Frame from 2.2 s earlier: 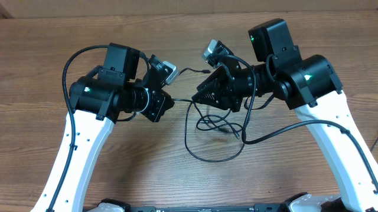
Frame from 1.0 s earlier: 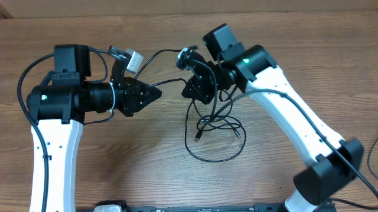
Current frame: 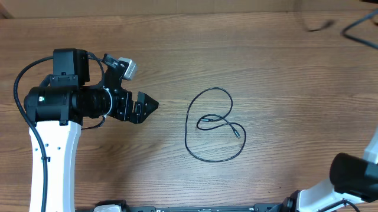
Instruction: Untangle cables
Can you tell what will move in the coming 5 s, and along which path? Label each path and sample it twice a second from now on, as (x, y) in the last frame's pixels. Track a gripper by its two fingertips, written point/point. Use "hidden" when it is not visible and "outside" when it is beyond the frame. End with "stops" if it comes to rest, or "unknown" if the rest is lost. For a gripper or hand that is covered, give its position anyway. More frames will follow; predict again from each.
black USB cable: (313, 16) (354, 64) (343, 66) (335, 75) stops
robot's right gripper: outside (369, 29)/(369, 29) (370, 19)/outside (362, 1)/outside (323, 50)/(352, 69) (318, 123)/(358, 132) (321, 138)/(365, 146) (321, 138)/(365, 146) (289, 138)/(324, 138) (251, 133)/(274, 138) (242, 140)/(261, 154)

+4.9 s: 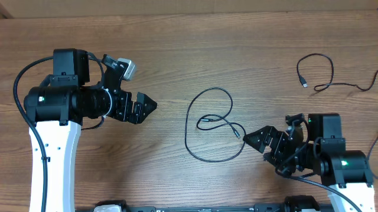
robot's right gripper: (245, 141)/(263, 155) (221, 141)/(240, 144) (209, 144)/(232, 152) (203, 134)/(225, 143) (205, 128)/(227, 136) (214, 123)/(239, 128) (219, 126)/(245, 128) (223, 132)/(250, 140) (237, 87)/(258, 97) (221, 106)/(237, 117) (223, 109)/(233, 124)

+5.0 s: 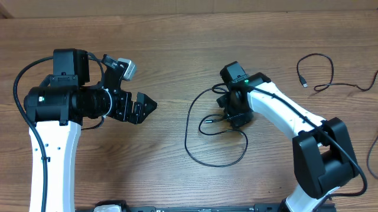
black cable with silver plugs: (216, 127) (217, 129) (217, 127) (217, 125) (218, 126) (218, 126) (218, 126) (216, 124) (225, 106) (236, 84) (254, 62)
robot's right gripper: (223, 109)/(233, 124) (221, 118)/(228, 134) (222, 119)/(222, 119) (231, 108)/(240, 127) (225, 111)/(234, 129) (222, 98)/(232, 119) (223, 112)/(223, 112) (216, 113)/(216, 113) (228, 86)/(228, 86) (254, 42)/(254, 42) (305, 0)/(305, 0)

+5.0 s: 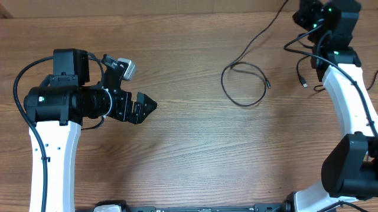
black cable with silver plugs: (254, 62) (254, 71) (254, 71) (253, 67) (254, 59) (258, 51) (261, 48) (262, 48) (259, 47) (254, 45) (252, 44)
robot's right gripper: (305, 0)/(305, 0) (277, 41)/(299, 56) (267, 62)/(294, 68) (256, 83)/(270, 83) (267, 30)/(267, 30) (255, 31)/(274, 35) (291, 49)/(300, 61) (293, 63)/(297, 73) (286, 65)/(286, 65) (263, 57)/(282, 72) (269, 68)/(297, 85)

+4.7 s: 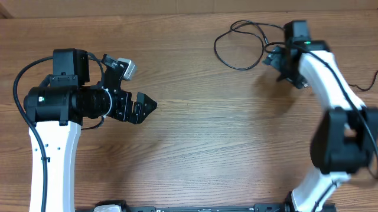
robot's right gripper: (273, 63)/(295, 80) (250, 83)/(282, 97) (288, 109)/(320, 133) (284, 108)/(316, 132) (281, 114)/(315, 136) (283, 116)/(318, 136) (319, 123)/(349, 152) (332, 131)/(359, 162) (338, 139)/(364, 170) (341, 144)/(364, 173) (328, 134)/(342, 156)

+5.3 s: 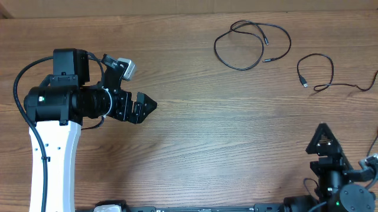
robot's right gripper: (322, 125)/(334, 144) (321, 113)/(330, 124) (313, 109)/(322, 120) (302, 112)/(312, 124) (297, 112)/(308, 123) (280, 117)/(310, 118) (279, 117)/(312, 118) (256, 125)/(287, 116) (271, 119)/(304, 116) stops

